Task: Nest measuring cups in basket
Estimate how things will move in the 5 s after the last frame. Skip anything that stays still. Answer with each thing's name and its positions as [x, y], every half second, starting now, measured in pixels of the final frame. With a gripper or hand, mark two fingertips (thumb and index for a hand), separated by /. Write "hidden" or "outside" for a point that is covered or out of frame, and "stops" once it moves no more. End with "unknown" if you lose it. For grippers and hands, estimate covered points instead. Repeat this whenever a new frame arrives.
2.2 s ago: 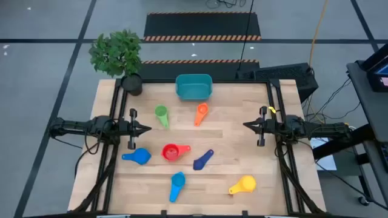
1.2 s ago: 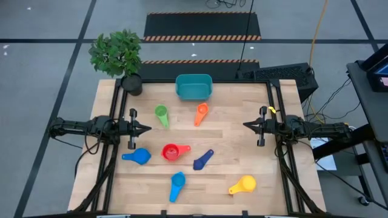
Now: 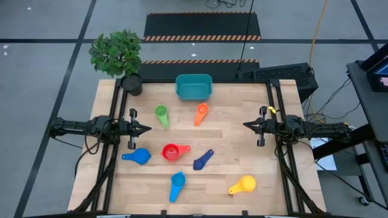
robot's left gripper: [152, 129]/[152, 129] [152, 129]/[152, 129] [152, 129]/[152, 129] [152, 129]/[152, 129] [152, 129]/[152, 129] [150, 128]/[150, 128] [157, 134]/[157, 134] [164, 153]/[163, 157] [167, 154]/[165, 162] stops

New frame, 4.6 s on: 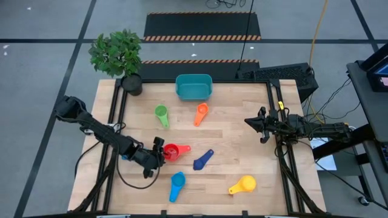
red measuring cup: [174, 151] [173, 151] [179, 150] [183, 144] [186, 138] [184, 141] [180, 144] [178, 145] stops
robot's left gripper: [168, 155]/[166, 162] [167, 154]/[165, 159] [172, 159]/[172, 160] [180, 148]/[180, 149] [183, 147]/[182, 149] [180, 149]/[180, 150] [177, 153]/[177, 154] stops
robot's right gripper: [244, 122]/[244, 122] [244, 122]/[244, 122] [242, 124]/[242, 124] [233, 129]/[234, 125] [209, 134]/[211, 128] [193, 139]/[194, 134] [185, 139]/[185, 134] [184, 140]/[183, 137] stops

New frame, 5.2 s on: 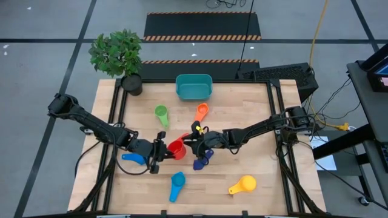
red measuring cup: [178, 148] [178, 146] [190, 140] [204, 137] [219, 134] [219, 140] [227, 139] [222, 139] [221, 141] [220, 142] [214, 140]
robot's left gripper: [176, 156]/[176, 157] [177, 151]/[177, 154] [171, 135]/[172, 148] [172, 124]/[176, 136] [188, 129]/[192, 142] [205, 130]/[210, 141] [207, 128]/[209, 137] [207, 128]/[208, 137] [207, 129]/[208, 136] [208, 134]/[208, 134] [199, 132]/[199, 132]
robot's right gripper: [183, 142]/[182, 138] [182, 140]/[182, 139] [194, 134]/[194, 134] [216, 123]/[216, 123] [224, 123]/[224, 123] [218, 131]/[218, 131] [224, 128]/[224, 128] [219, 127]/[219, 127] [219, 127]/[219, 127] [217, 128]/[217, 128] [219, 127]/[219, 122]

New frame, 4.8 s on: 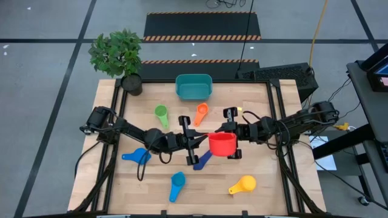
red measuring cup: [220, 143] [206, 134] [201, 122] [200, 124] [200, 124] [200, 125] [201, 127] [200, 127] [199, 128] stops
robot's left gripper: [207, 136]/[207, 136] [189, 123]/[189, 123] [182, 117]/[182, 117] [182, 118]/[182, 118] [182, 118]/[182, 118] [183, 119]/[184, 120] [183, 122]/[185, 128] [181, 122]/[183, 127] [178, 123]/[180, 128] [179, 120]/[182, 128] [183, 125]/[184, 129]
robot's right gripper: [217, 130]/[217, 128] [216, 125]/[218, 116] [219, 122]/[223, 114] [214, 127]/[215, 120] [212, 124]/[213, 122] [213, 123]/[213, 123] [213, 124]/[213, 124] [213, 125]/[213, 125] stops

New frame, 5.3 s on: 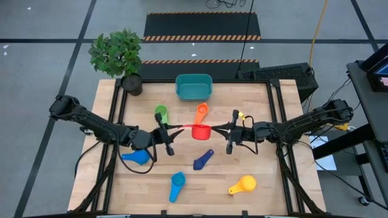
red measuring cup: [199, 131] [198, 130] [196, 105] [193, 85] [198, 81] [196, 85] [197, 88] [196, 89] stops
human hand: outside outside outside [149, 217]/[145, 213] [165, 215]/[168, 205] [166, 214]/[169, 203] [164, 213]/[167, 202] [163, 213]/[166, 202] [162, 214]/[164, 204] [159, 215]/[163, 207] [157, 217]/[160, 210]
robot's left gripper: [183, 125]/[184, 128] [183, 123]/[183, 123] [182, 100]/[182, 100] [182, 81]/[182, 81] [190, 77]/[190, 77] [189, 80]/[189, 80] [189, 78]/[187, 83] [186, 79]/[185, 85] [184, 85]/[182, 92] [185, 86]/[184, 92] [180, 89]/[180, 93]
robot's right gripper: [212, 127]/[212, 127] [212, 127]/[213, 126] [225, 109]/[228, 105] [228, 101]/[231, 97] [229, 94]/[232, 90] [229, 93]/[232, 90] [229, 93]/[232, 90] [229, 93]/[232, 90] [229, 93]/[232, 90] [229, 93]/[232, 90] [226, 95]/[229, 91]

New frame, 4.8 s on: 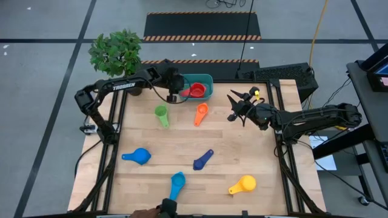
large blue measuring cup: [138, 156] [138, 156] [138, 156] [138, 156] hidden hidden [139, 156] [145, 157] [151, 159] stops
robot's left gripper: [183, 85]/[183, 90] [176, 101]/[175, 105] [171, 125]/[170, 130] [168, 134]/[168, 139] [161, 151]/[162, 156] [146, 151]/[147, 156] [130, 156]/[131, 161] [133, 155]/[135, 160] [147, 159]/[148, 164] [145, 157]/[145, 162] [137, 153]/[137, 158]
robot's right gripper: [228, 95]/[231, 91] [226, 96]/[229, 91] [226, 96]/[229, 92] [221, 108]/[223, 104] [221, 116]/[222, 111] [220, 121]/[222, 117] [220, 122]/[222, 117] [220, 122]/[222, 117] [221, 122]/[222, 117] [221, 123]/[222, 118] [220, 137]/[220, 132]

